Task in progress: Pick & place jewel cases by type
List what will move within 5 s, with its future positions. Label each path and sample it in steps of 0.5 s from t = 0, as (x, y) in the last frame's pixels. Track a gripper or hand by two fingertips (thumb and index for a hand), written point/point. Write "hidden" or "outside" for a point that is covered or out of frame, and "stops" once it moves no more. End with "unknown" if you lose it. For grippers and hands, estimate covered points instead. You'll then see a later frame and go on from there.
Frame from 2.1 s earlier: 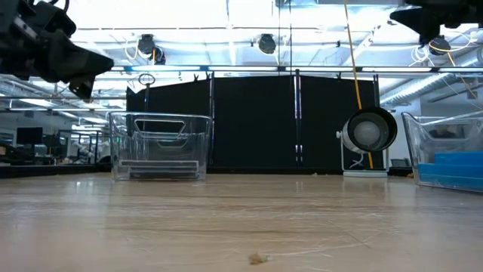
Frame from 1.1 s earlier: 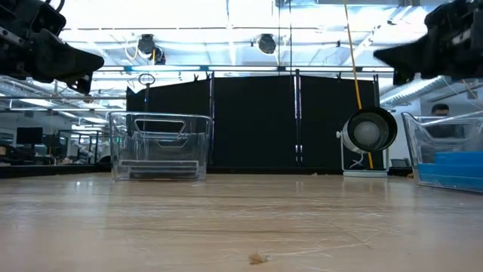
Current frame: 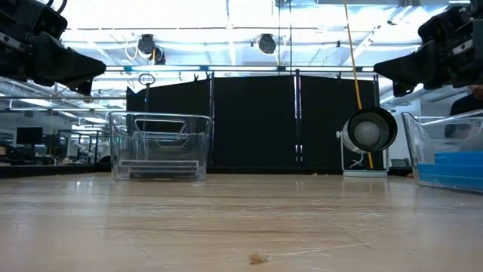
hand on the left: outside outside (272, 58)/(266, 52) (160, 81)/(155, 81) outside outside outside outside outside outside outside
hand on the right: outside outside (283, 62)/(276, 62) (175, 84)/(167, 86) outside outside outside outside outside outside outside

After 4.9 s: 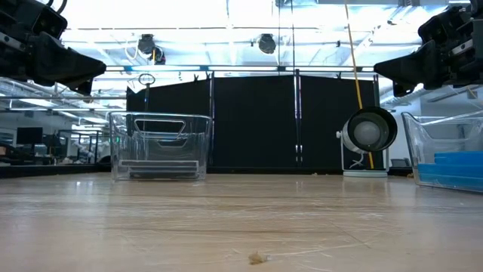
robot's right gripper: (378, 81)/(378, 81) (378, 81)/(378, 81) (378, 81)/(378, 81) (378, 81)/(378, 81) (378, 71)/(377, 71) (381, 76)/(381, 76) (381, 75)/(381, 75) (381, 75)/(381, 75) (393, 67)/(393, 67) (381, 71)/(380, 71) (373, 87)/(373, 87)

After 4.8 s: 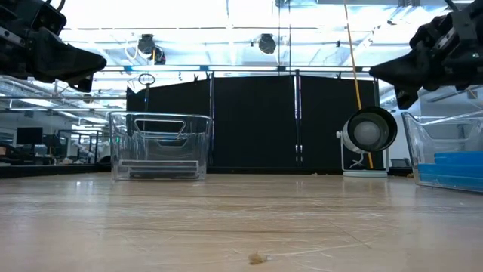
hand on the left: outside outside outside outside outside (137, 130)/(137, 136) (291, 141)/(288, 150) outside outside outside outside
hand on the right: outside outside outside outside outside (155, 124)/(165, 128) (302, 119)/(315, 125) outside outside outside outside
robot's left gripper: (108, 63)/(104, 60) (108, 63)/(104, 60) (108, 63)/(104, 60) (108, 63)/(104, 60) (108, 63)/(104, 60) (108, 63)/(104, 60) (115, 41)/(113, 38) (121, 54)/(119, 51) (131, 102)/(131, 100) (155, 99)/(156, 96) (176, 130)/(177, 129)
robot's right gripper: (373, 84)/(373, 84) (372, 97)/(372, 97) (372, 100)/(372, 101) stops

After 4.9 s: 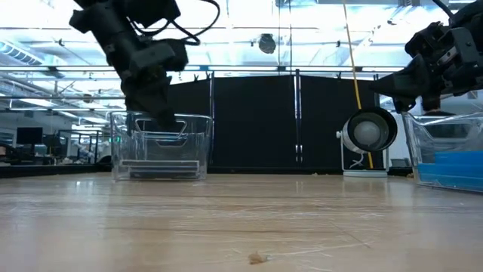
clear bin with black jewel cases: (160, 147) (149, 143) (102, 137) (95, 132) (106, 125) (106, 134) stops
robot's left gripper: (175, 127)/(176, 126) (165, 133)/(166, 130) (125, 125)/(127, 120) (119, 122)/(121, 117) (147, 100)/(150, 94) (149, 117)/(157, 105) (155, 86)/(163, 63) (8, 82)/(19, 75) outside (2, 117)/(6, 117) outside
robot's right gripper: (373, 101)/(373, 101) (373, 101)/(373, 101) (373, 101)/(373, 101) (373, 101)/(373, 101) (373, 101)/(373, 101) (373, 101)/(373, 101) (373, 101)/(373, 101) (373, 104)/(373, 104) (373, 112)/(372, 112) stops

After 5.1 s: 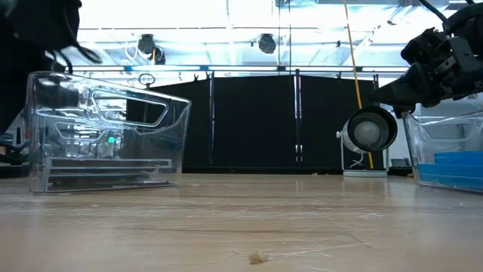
clear bin with black jewel cases: (106, 134) (110, 136) (116, 137) (125, 138) stops
clear bin with blue jewel cases: (462, 151) (462, 151) (462, 151) (462, 151) (462, 151) (462, 151) (462, 151) (462, 151) (461, 151) (462, 131) (443, 131)
robot's left gripper: outside (7, 139)/(11, 140) (57, 143)/(61, 143) (91, 135)/(94, 136) (121, 110)/(122, 110) (132, 46)/(132, 45) (127, 41)/(127, 41) (136, 58)/(136, 57) (139, 65)/(139, 64) stops
robot's right gripper: (372, 110)/(372, 110) (372, 109)/(372, 109) (372, 109)/(372, 109) (372, 109)/(372, 109) (382, 74)/(382, 74) (442, 14)/(442, 14) (463, 82)/(463, 82) outside outside (434, 152)/(434, 152) (386, 111)/(386, 111)

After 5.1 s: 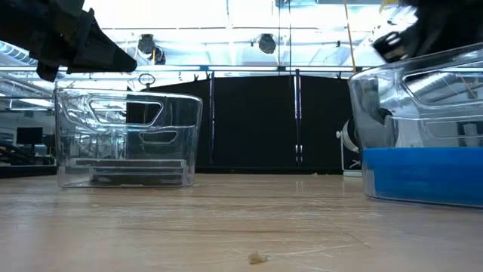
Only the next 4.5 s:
clear bin with blue jewel cases: (439, 131) (439, 131) (426, 132) (408, 133) (391, 135) (373, 135) (359, 136) (357, 136) stops
robot's left gripper: (139, 65)/(139, 65) (139, 68)/(139, 68) (139, 68)/(139, 68) (139, 68)/(139, 68) (139, 68)/(139, 68) (139, 68)/(139, 67) (144, 75)/(144, 74) (148, 84)/(148, 84) stops
robot's right gripper: (397, 95)/(397, 95) outside outside (463, 148)/(463, 148) (420, 155)/(420, 155) (391, 129)/(391, 129) (362, 98)/(362, 98) outside/(457, 18) (466, 87)/(409, 84) (464, 109)/(437, 108)

